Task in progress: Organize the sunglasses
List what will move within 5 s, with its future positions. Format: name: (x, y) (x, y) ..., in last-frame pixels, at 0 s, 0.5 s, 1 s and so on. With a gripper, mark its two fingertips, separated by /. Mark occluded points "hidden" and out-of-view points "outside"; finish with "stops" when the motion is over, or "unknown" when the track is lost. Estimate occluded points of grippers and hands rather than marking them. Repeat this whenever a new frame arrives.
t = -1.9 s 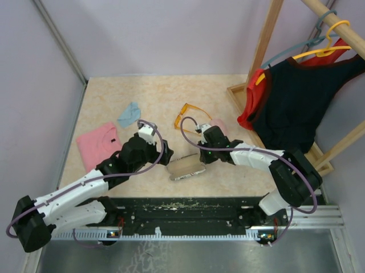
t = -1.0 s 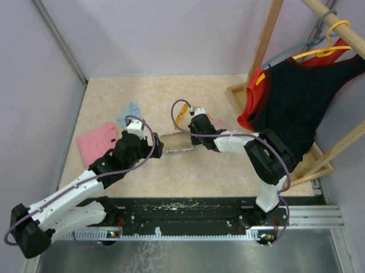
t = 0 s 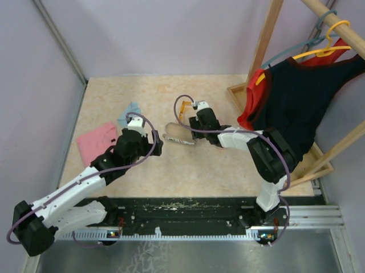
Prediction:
light blue cleaning cloth: (129, 115) (129, 115) (129, 115) (129, 115) (130, 115) (131, 114) (137, 118) (155, 129) (189, 150) (191, 166) (182, 173)
robot's left gripper: (142, 140)/(161, 142) (133, 133)/(152, 130) (127, 120)/(143, 114) (116, 121)/(130, 115) (115, 120)/(127, 115) (124, 115)/(125, 115) (125, 110)/(125, 110) (152, 121)/(152, 121) (193, 144)/(193, 144) (180, 170)/(180, 170) (167, 164)/(170, 165)
robot's right gripper: (192, 132)/(200, 130) (197, 128)/(208, 125) (206, 142)/(217, 139) (205, 151)/(215, 148) (204, 153)/(214, 149) (204, 154)/(213, 150) (203, 155)/(212, 152) (207, 148)/(217, 146) (222, 139)/(233, 138) (220, 142)/(231, 141) (214, 148)/(225, 147)

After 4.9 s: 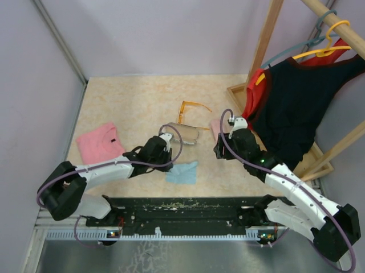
robot's left gripper: (170, 165)/(172, 165) (156, 159)/(164, 160) (170, 168)/(175, 169) (173, 167)/(179, 168) (169, 171)/(173, 172) (169, 170)/(173, 171) (169, 171)/(173, 172) (169, 171)/(173, 172) (169, 171)/(173, 172) (169, 171)/(172, 172) (167, 166)/(174, 168)
robot's right gripper: (215, 148)/(226, 147) (211, 145)/(221, 144) (211, 151)/(221, 150) (205, 156)/(213, 155) (198, 158)/(204, 159) (196, 160)/(201, 162) (195, 161)/(199, 162) (194, 161)/(198, 163) stops

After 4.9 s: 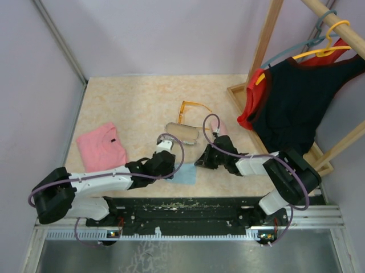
robot's left gripper: (167, 167)/(174, 169) (170, 168)/(177, 170) (172, 169)/(177, 171) (172, 171)/(176, 173) (174, 171)/(178, 173) stops

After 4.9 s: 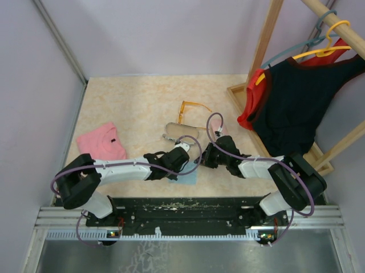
robot's left gripper: (175, 172)/(175, 172) (175, 171)/(175, 171) (175, 169)/(175, 169) (175, 170)/(178, 171) (174, 170)/(176, 172) (174, 171)/(176, 172) (174, 172)/(175, 172) (174, 172)/(174, 172) (174, 171)/(174, 171) (173, 168)/(173, 168) (171, 163)/(171, 163)

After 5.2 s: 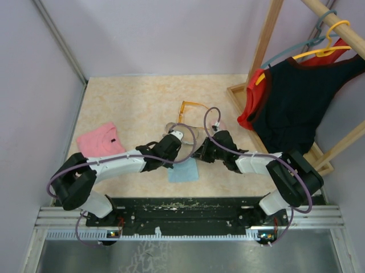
robot's left gripper: (170, 160)/(170, 160) (171, 156)/(171, 156) (169, 159)/(177, 162) (173, 157)/(185, 164) (173, 157)/(184, 165) (176, 157)/(186, 165) (168, 161)/(177, 164) (167, 165)/(171, 164) (169, 163)/(173, 162) stops

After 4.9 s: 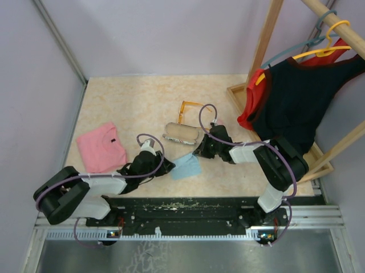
robot's left gripper: (170, 165)/(174, 164) (171, 166)/(175, 165) (171, 164)/(175, 163) (174, 165)/(177, 164) (175, 166)/(177, 165) (174, 165)/(174, 165) (171, 160)/(171, 160) (171, 155)/(171, 155) (172, 160)/(172, 160) (171, 163)/(171, 163) (170, 166)/(170, 166)
robot's right gripper: (194, 153)/(194, 153) (194, 152)/(194, 152) (193, 152)/(194, 152) (193, 152)/(194, 152) (194, 153)/(194, 153) (194, 154)/(194, 154) (194, 152)/(195, 152) (194, 149)/(194, 149) (196, 154)/(196, 154) (197, 157)/(197, 157) (196, 163)/(197, 163)

